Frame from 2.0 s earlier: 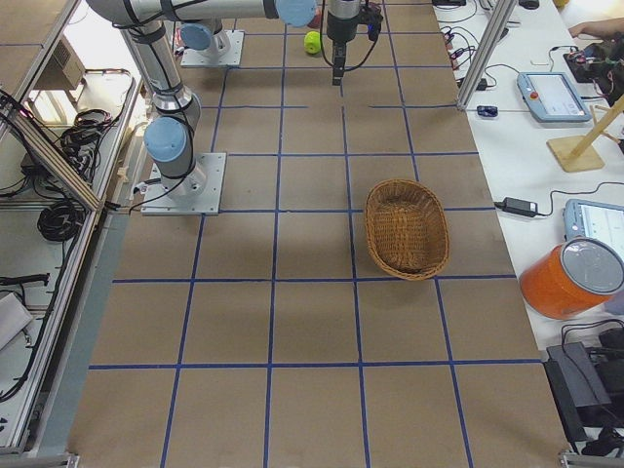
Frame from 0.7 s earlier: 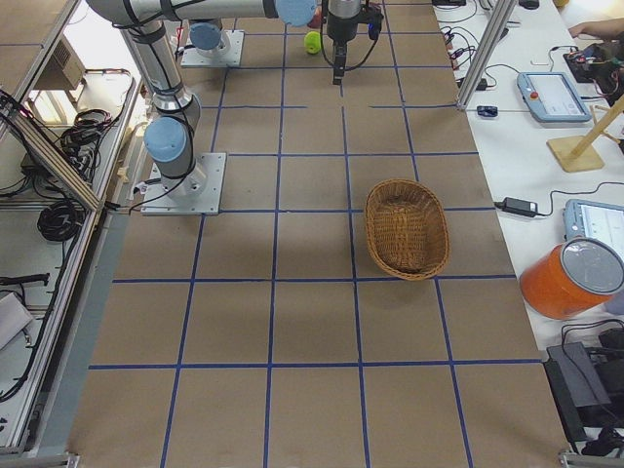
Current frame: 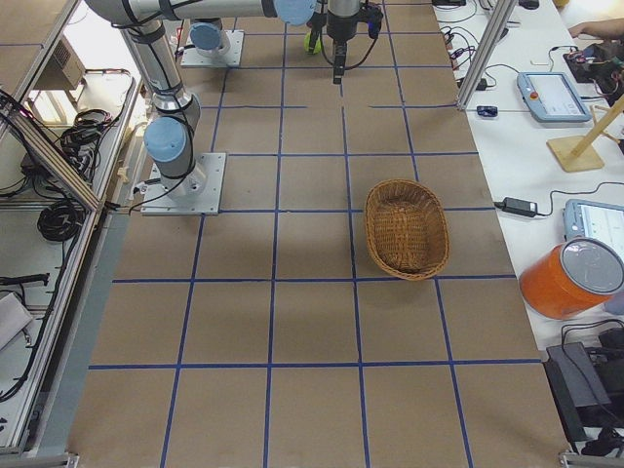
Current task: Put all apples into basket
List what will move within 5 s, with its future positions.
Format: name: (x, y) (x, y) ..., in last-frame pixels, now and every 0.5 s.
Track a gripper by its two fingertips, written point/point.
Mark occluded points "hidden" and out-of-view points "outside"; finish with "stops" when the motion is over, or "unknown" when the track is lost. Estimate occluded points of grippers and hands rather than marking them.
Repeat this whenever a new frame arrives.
green apple: (313, 42) (322, 61) (331, 80) (340, 97) (343, 100) (344, 100) stops
robot's left gripper: (315, 38)/(312, 51) (322, 38)/(321, 48) (338, 57)/(342, 66) (340, 97)/(346, 105) (346, 90)/(356, 99) (356, 43)/(365, 53) (342, 1)/(343, 14) outside/(333, 3) (321, 7)/(319, 18) (313, 13)/(310, 24) (319, 11)/(317, 21)
robot's right gripper: (338, 63)/(337, 84) (337, 63)/(337, 84) (337, 64)/(337, 85) (339, 70)/(338, 90) (350, 83)/(349, 103) (357, 81)/(359, 100) (348, 72)/(354, 89) (342, 80)/(349, 96) (343, 86)/(350, 102) (345, 93)/(352, 108) (355, 96)/(360, 105)

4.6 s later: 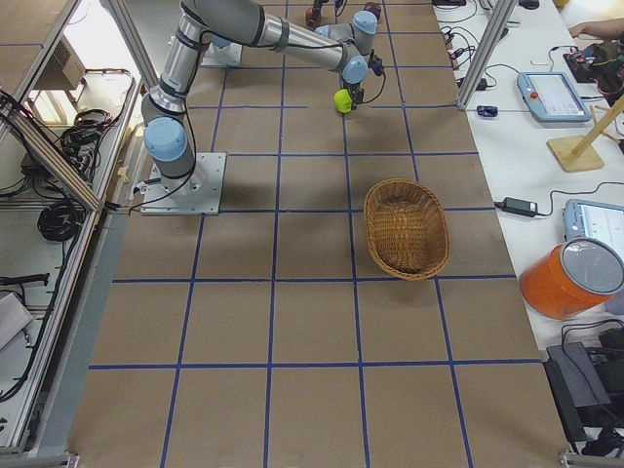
green apple: (344, 100) (350, 102) (353, 102) (352, 100) (352, 101) (351, 101) (362, 119) (380, 151) (399, 182) (399, 214) (399, 246)
red-yellow apple: (314, 19) hidden hidden hidden hidden hidden hidden hidden hidden hidden (349, 97)
robot's left gripper: (313, 13)/(310, 24) (321, 11)/(319, 21) (336, 28)/(338, 38) (338, 50)/(343, 61) (338, 54)/(343, 65) (338, 54)/(344, 65) (337, 56)/(343, 67) (338, 77)/(343, 88) (337, 96)/(343, 109) (342, 79)/(350, 91) (357, 40)/(365, 52)
robot's right gripper: (345, 94)/(353, 109) (358, 96)/(362, 104) (373, 96)/(373, 96) (361, 83)/(362, 93) (352, 79)/(355, 97) (350, 92)/(354, 109) (357, 92)/(360, 107) (385, 110)/(387, 126) (399, 177)/(405, 197) (400, 237)/(408, 258) (401, 238)/(410, 262)

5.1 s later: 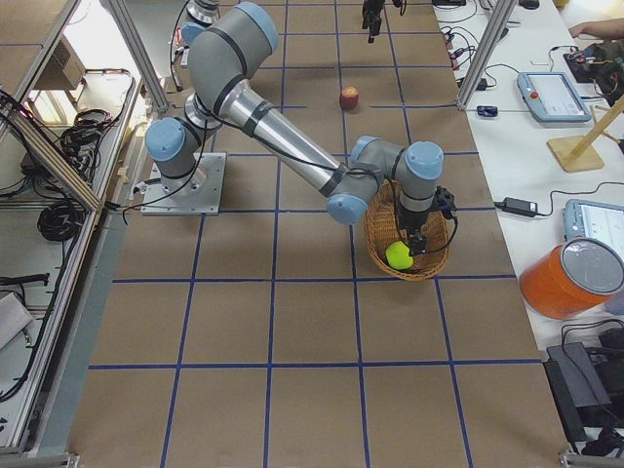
red-yellow apple: (349, 97) (349, 97) (349, 97) (349, 97) (349, 97) (356, 108) (372, 133) (388, 157) (397, 182) (400, 206) (404, 230)
dark red apple: hidden hidden (371, 13) hidden hidden (364, 9) hidden hidden hidden hidden (336, 100)
robot's left gripper: (365, 28)/(371, 41) (382, 0)/(381, 15) outside/(372, 11) (372, 8)/(368, 19) (370, 7)/(366, 16) (354, 16)/(352, 26) (337, 44)/(339, 56) (332, 90)/(338, 101) (333, 90)/(341, 104) (324, 40)/(328, 55) outside/(316, 2)
robot's right gripper: (403, 230)/(412, 255) (398, 152)/(407, 174) (375, 88)/(377, 107) (358, 79)/(358, 97) (351, 85)/(351, 101) (351, 90)/(352, 104) (370, 95)/(370, 109) (395, 132)/(393, 147) (402, 187)/(402, 205) (404, 213)/(406, 231) (401, 194)/(405, 216)

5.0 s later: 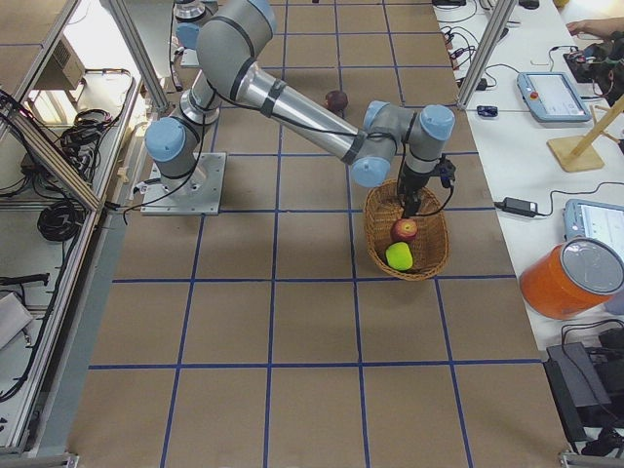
dark red apple: (336, 100) (336, 100) (336, 100) (336, 100) (336, 100) (338, 100) (346, 97) (360, 115) (381, 162) (394, 194) (395, 205)
robot's left gripper: outside/(316, 2) outside outside stops
robot's right gripper: (401, 194)/(405, 216) (387, 115)/(393, 135) (354, 77)/(359, 94) (340, 80)/(343, 97) (336, 86)/(338, 102) (335, 91)/(337, 107) (342, 97)/(344, 110) (368, 98)/(368, 112) (389, 152)/(389, 167) (398, 197)/(400, 213) (401, 192)/(403, 213)

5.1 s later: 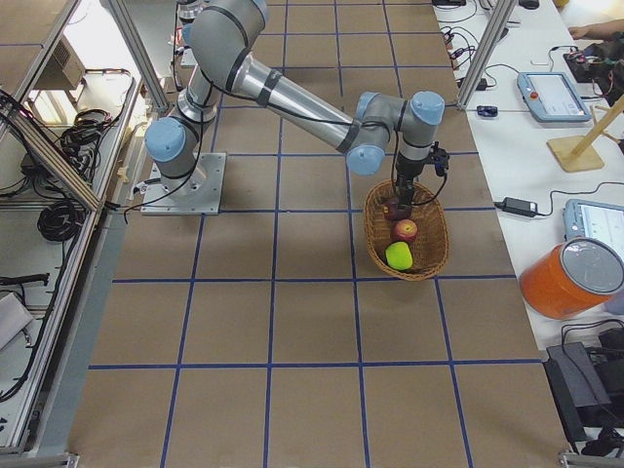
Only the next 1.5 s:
robot's right gripper: (399, 186)/(401, 208) (381, 133)/(382, 156) (356, 82)/(355, 102) (334, 72)/(333, 92)

